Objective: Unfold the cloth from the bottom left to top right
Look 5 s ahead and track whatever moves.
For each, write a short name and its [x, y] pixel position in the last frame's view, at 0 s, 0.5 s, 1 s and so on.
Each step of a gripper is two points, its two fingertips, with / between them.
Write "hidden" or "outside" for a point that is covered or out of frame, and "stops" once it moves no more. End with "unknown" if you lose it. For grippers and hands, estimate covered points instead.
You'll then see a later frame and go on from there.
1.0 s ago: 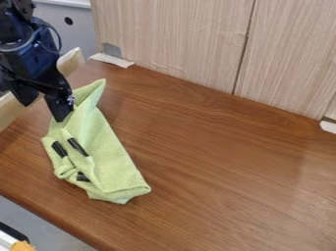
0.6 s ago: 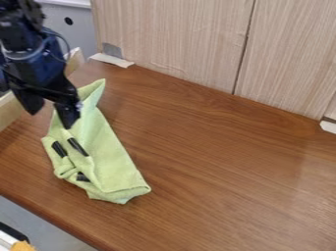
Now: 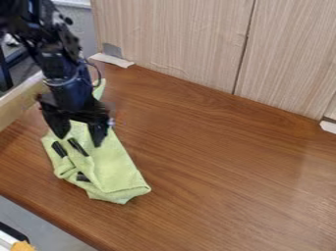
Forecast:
light green cloth: [94, 152] [94, 152] [93, 152] [92, 150] [91, 148] [96, 144] [111, 141] [122, 141] [134, 142] stops
black robot gripper: [61, 138]/[97, 147] [62, 154]/[100, 156] [72, 164]/[92, 166] [72, 158]/[81, 160] [82, 141]/[89, 143] [133, 123]/[140, 126] [167, 131]/[176, 135] [179, 139]/[193, 146] [191, 147]/[209, 158] [183, 130]/[208, 148] [178, 120]/[207, 141]

